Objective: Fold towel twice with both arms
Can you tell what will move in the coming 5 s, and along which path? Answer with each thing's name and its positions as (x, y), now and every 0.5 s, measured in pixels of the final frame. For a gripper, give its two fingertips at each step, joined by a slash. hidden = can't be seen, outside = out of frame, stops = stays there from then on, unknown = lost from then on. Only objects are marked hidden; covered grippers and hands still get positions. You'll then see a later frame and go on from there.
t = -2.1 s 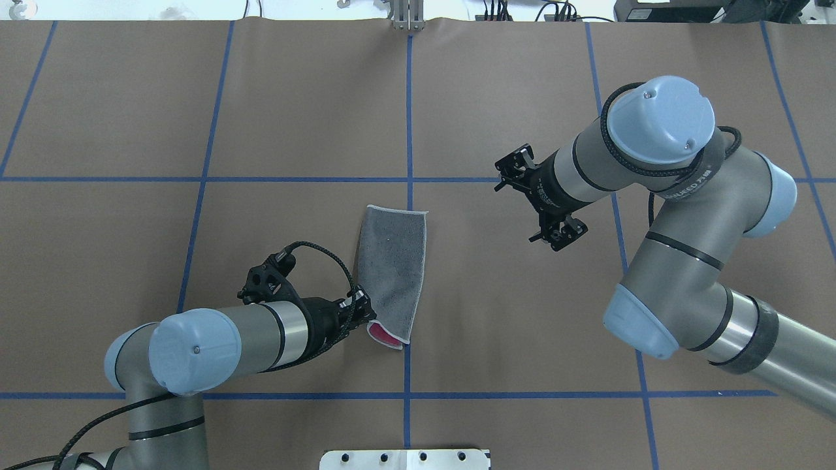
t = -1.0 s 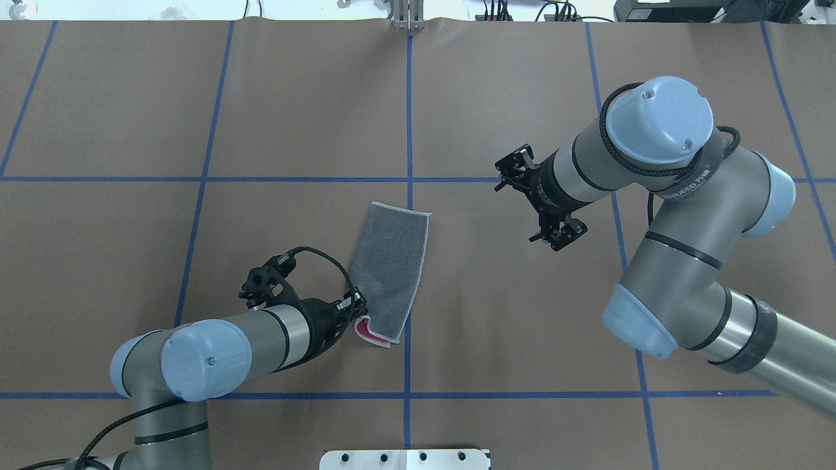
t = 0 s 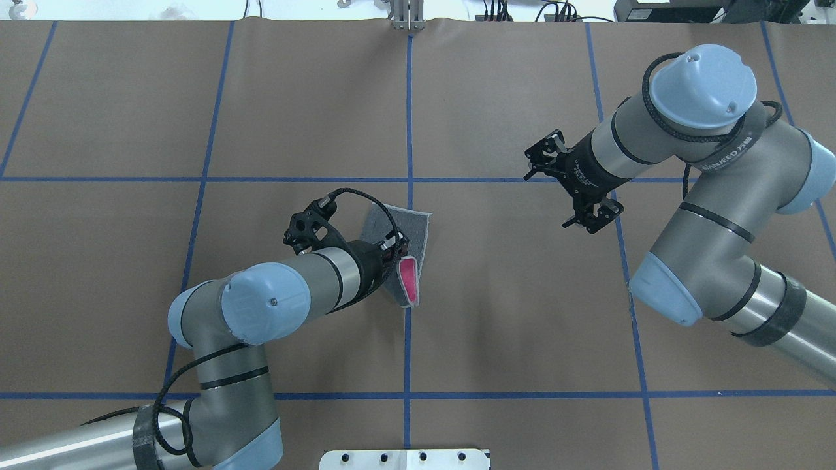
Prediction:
grey and pink towel: (397, 251) (398, 234) (399, 220) (400, 215) (400, 210) stops
robot's left gripper: (402, 238)/(403, 238) (404, 200)/(404, 200) (412, 182)/(412, 182) (410, 168)/(417, 160) (396, 158)/(426, 122) (381, 164)/(412, 127) (342, 164)/(372, 126) (331, 165)/(360, 126) stops
robot's right gripper: (532, 179)/(568, 221) (538, 178)/(575, 218) (540, 179)/(576, 219) (541, 179)/(577, 219) (539, 179)/(576, 219) (528, 175)/(563, 215) (496, 166)/(529, 203) (451, 154)/(480, 189) (432, 175)/(457, 208) (430, 181)/(452, 209) (431, 183)/(451, 208)

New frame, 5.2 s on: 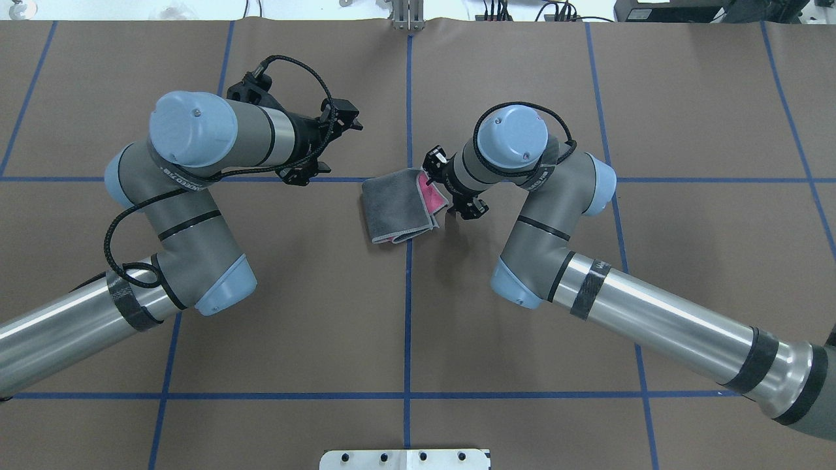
robot's right gripper: (432, 184)/(451, 208) (431, 184)/(450, 208) (433, 187)/(446, 204) (436, 194)/(436, 195) (429, 196)/(430, 196) (422, 211)/(423, 211) (423, 215)/(427, 221) (412, 202)/(436, 231) (401, 205)/(432, 242) (388, 221)/(416, 259) (388, 227)/(412, 265)

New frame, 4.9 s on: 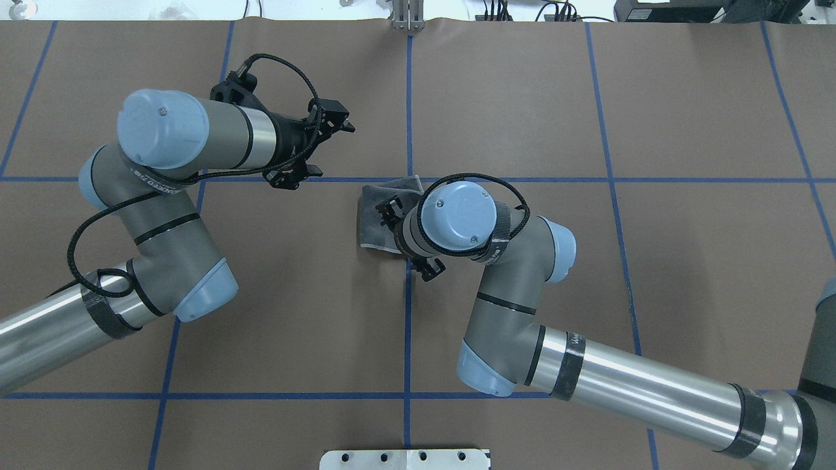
robot's left gripper: (320, 169)/(350, 129) (320, 169)/(349, 129) (321, 172)/(350, 132) (323, 173)/(352, 134) (324, 173)/(353, 133) (325, 173)/(354, 134) (327, 172)/(356, 132) (328, 172)/(357, 131) (327, 172)/(357, 132) (327, 172)/(356, 133) (346, 167)/(376, 128)
robot's right gripper: (388, 226)/(413, 266) (389, 229)/(409, 262) (392, 235)/(405, 256) (398, 244)/(400, 247) (402, 239)/(404, 242) (410, 217)/(412, 220) (417, 205)/(419, 208) (422, 204)/(424, 208) (424, 199)/(442, 224) (427, 189)/(457, 227) (437, 151)/(466, 188)

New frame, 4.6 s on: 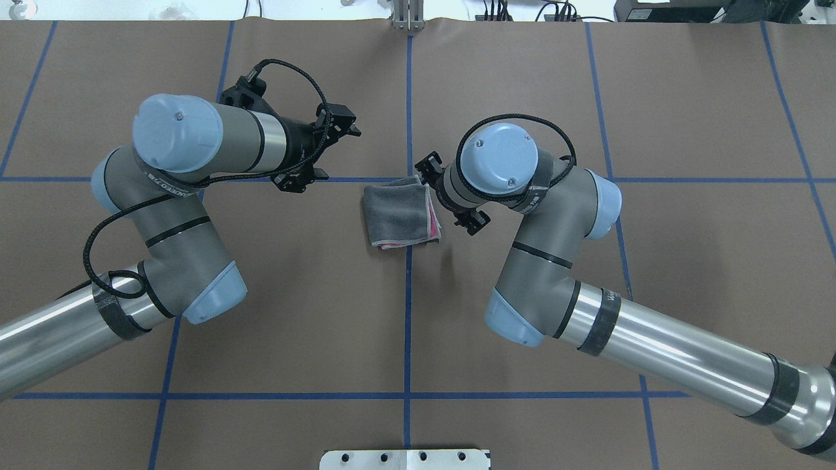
robot's left gripper: (327, 173)/(356, 133) (356, 166)/(386, 127) (379, 192)/(409, 157) (378, 198)/(409, 167) (373, 194)/(404, 163) (369, 196)/(400, 166) (360, 198)/(391, 169) (320, 173)/(351, 141) (197, 148)/(232, 121) (47, 138)/(95, 138) outside/(17, 158)
robot's right gripper: (428, 184)/(458, 221) (447, 139)/(477, 176) (513, 101)/(546, 136) (530, 97)/(563, 131) (532, 98)/(566, 132) (536, 102)/(570, 135) (535, 102)/(570, 135) (546, 89)/(580, 124) (605, 78)/(644, 110) (696, 84)/(740, 107) (772, 107)/(820, 111)

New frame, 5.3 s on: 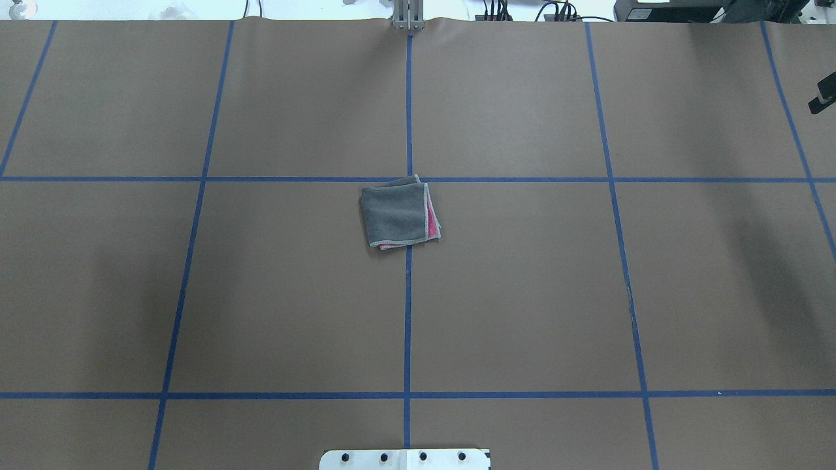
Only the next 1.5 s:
robot's right gripper: (813, 111)/outside outside outside outside

